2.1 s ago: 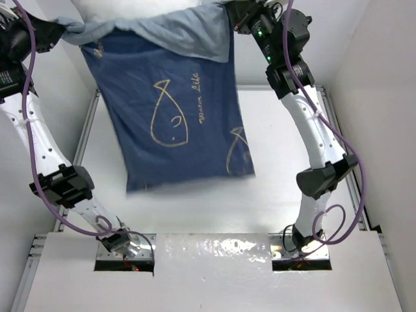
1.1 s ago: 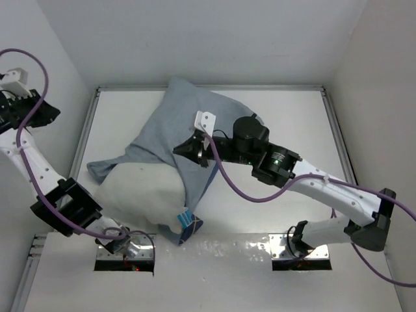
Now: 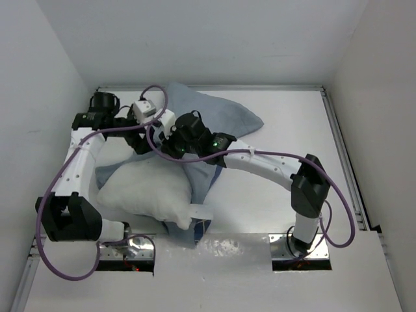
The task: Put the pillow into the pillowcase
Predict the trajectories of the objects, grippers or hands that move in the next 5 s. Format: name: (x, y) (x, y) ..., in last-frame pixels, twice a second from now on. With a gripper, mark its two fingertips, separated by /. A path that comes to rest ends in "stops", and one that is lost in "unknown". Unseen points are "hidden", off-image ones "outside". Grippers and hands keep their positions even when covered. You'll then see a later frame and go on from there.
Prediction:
white pillow: (168, 162) (174, 152) (174, 146) (172, 144) (172, 145) (193, 134) (205, 130) (210, 128) (225, 131) (238, 135) (238, 134)
blue fish-print pillowcase: (179, 152) (183, 147) (184, 143) (184, 141) (183, 141) (198, 132) (206, 129) (210, 128) (224, 130) (236, 132) (235, 131)
robot's left gripper: (146, 132)/(156, 147) (151, 125)/(160, 142) (158, 132)/(163, 138) (154, 133)/(155, 133) (153, 138)/(154, 139) (167, 116)/(168, 117) (183, 127)/(183, 128) (190, 125)/(191, 126) (196, 123)/(196, 125) (180, 131)/(181, 132) (170, 139)/(182, 152)
robot's right gripper: (163, 148)/(163, 148) (172, 136)/(172, 136) (170, 137)/(171, 137) (199, 104)/(218, 100) (202, 124)/(207, 127) (225, 89)/(226, 89) (235, 92)/(235, 93) (234, 93)/(235, 93) (261, 88)/(262, 89) (267, 84)/(268, 84) (209, 180)/(217, 155)

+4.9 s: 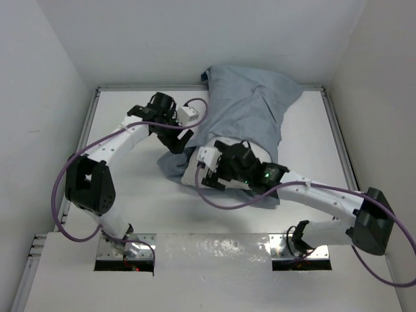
white pillow: (238, 135) (236, 123) (235, 111) (233, 109) (232, 110) (231, 111) (228, 109) (225, 107) (223, 110) (221, 116) (220, 122)
blue fish-print pillowcase: (236, 132) (231, 125) (226, 119) (224, 117) (223, 117) (222, 118) (221, 115) (219, 113) (218, 114) (216, 119) (213, 125)
robot's left gripper: (170, 139)/(182, 152) (179, 160)/(180, 161) (153, 127)/(156, 129) (148, 105)/(159, 109) (159, 131)/(173, 135) (171, 127)/(177, 128) (164, 120)/(165, 120) (163, 113)/(164, 114) (168, 111)/(169, 111) (156, 113)/(169, 119) (153, 120)/(155, 121)
robot's right gripper: (208, 177)/(217, 153) (204, 165)/(206, 156) (215, 117)/(216, 117) (198, 119)/(199, 119) (197, 117)/(197, 117) (196, 117)/(197, 117) (197, 108)/(197, 108) (194, 112)/(194, 112) (173, 114)/(178, 113) (178, 115)/(193, 109) (197, 143)/(215, 135)

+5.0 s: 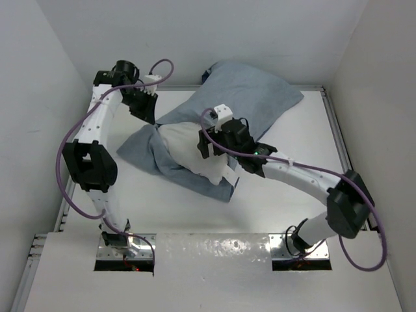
white pillow: (220, 123) (217, 120) (215, 117) (213, 115) (214, 114) (215, 113) (218, 109) stops
blue fish-print pillowcase: (213, 126) (214, 123) (216, 119) (217, 117) (220, 117) (222, 116) (221, 113) (217, 109) (214, 111) stops
robot's left gripper: (153, 123)/(155, 123) (147, 149)/(160, 155) (152, 128)/(160, 132) (140, 103)/(158, 110) (131, 129)/(147, 130) (150, 136)/(151, 136) (141, 121)/(142, 122) (149, 94)/(149, 94) (148, 100)/(148, 100) (152, 83)/(154, 84) (128, 109)/(129, 110)
robot's right gripper: (199, 144)/(217, 136) (205, 169)/(225, 159) (177, 154)/(186, 153) (175, 141)/(180, 139) (158, 134)/(174, 120) (172, 137)/(172, 136) (186, 101)/(187, 101) (168, 126)/(169, 126) (155, 111)/(167, 105) (196, 98)/(197, 98) (297, 136)/(298, 136)

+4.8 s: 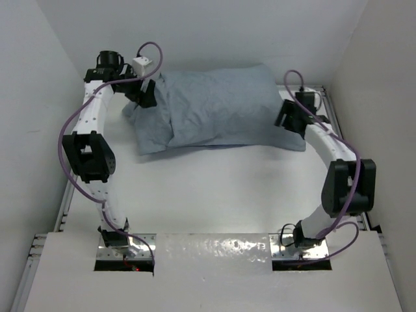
white pillow: (218, 108) (218, 108) (218, 108) (212, 96) (184, 97) (175, 113) (173, 117) (171, 118) (172, 117) (190, 115) (201, 106)
blue fish-print pillowcase: (212, 111) (212, 111) (212, 109) (206, 95) (180, 94) (173, 111) (171, 116) (170, 116) (169, 114) (181, 111) (195, 105)
robot's left gripper: (142, 94)/(156, 104) (122, 143)/(136, 153) (144, 156)/(156, 164) (138, 133)/(139, 134) (80, 43)/(82, 44) (85, 61)/(86, 62) (86, 63)/(88, 64) (88, 66)/(89, 67) (84, 68)/(86, 69) (77, 52)/(80, 53) (98, 71)/(100, 71)
robot's right gripper: (278, 123)/(292, 127) (289, 137)/(308, 146) (287, 136)/(296, 141) (291, 131)/(292, 132) (347, 50)/(348, 50) (276, 86)/(297, 80) (224, 175)/(240, 159) (228, 179)/(247, 167) (246, 154)/(247, 154) (280, 100)/(281, 100) (276, 79)/(277, 79)

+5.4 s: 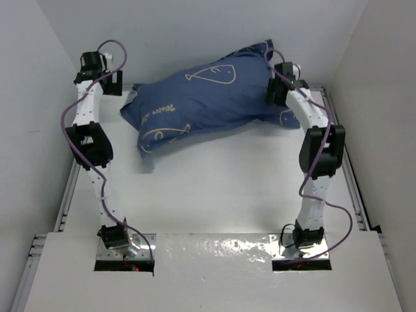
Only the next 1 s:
white pillow: (207, 96) (204, 104) (203, 106)
robot's left gripper: (93, 91)/(116, 93) (69, 88)/(97, 90) (91, 129)/(115, 129)
robot's right gripper: (273, 102)/(295, 105) (281, 104)/(308, 108) (282, 148)/(306, 156)

